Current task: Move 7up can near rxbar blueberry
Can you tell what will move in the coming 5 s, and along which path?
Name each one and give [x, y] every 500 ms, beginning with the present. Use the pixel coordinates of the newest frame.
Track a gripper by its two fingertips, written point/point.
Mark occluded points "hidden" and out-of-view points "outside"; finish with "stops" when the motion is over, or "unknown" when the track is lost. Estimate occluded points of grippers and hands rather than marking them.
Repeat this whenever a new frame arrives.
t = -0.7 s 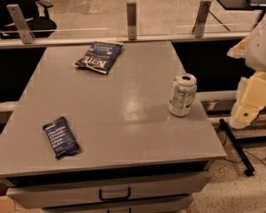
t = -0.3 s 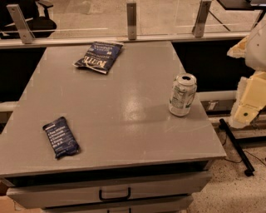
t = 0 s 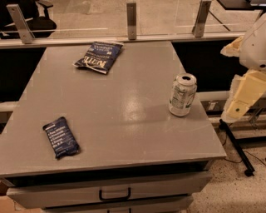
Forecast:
silver 7up can: [183, 95] [183, 95] [183, 95] [182, 95] [179, 96] [177, 93] [178, 84] [180, 75] [172, 76] [156, 84] [129, 95]
robot gripper: [226, 119]/[222, 52] [209, 111]/[211, 53] [195, 109]/[202, 59] [182, 109]/[191, 68] [169, 105]/[176, 74] [161, 99]/[167, 76] [163, 87]/[168, 67] [164, 76]/[168, 58] [157, 76]/[160, 58] [141, 84]/[143, 66] [114, 97]/[116, 79]

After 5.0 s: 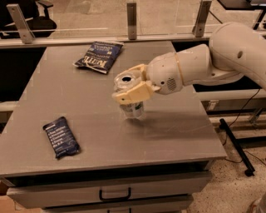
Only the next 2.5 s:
silver 7up can: [129, 95] [105, 103] [81, 110] [79, 115] stops
robot gripper: [114, 97]/[116, 79] [89, 104]/[91, 85] [64, 111]/[67, 92] [62, 118]/[66, 96] [65, 124]/[71, 97] [88, 120]/[92, 74]

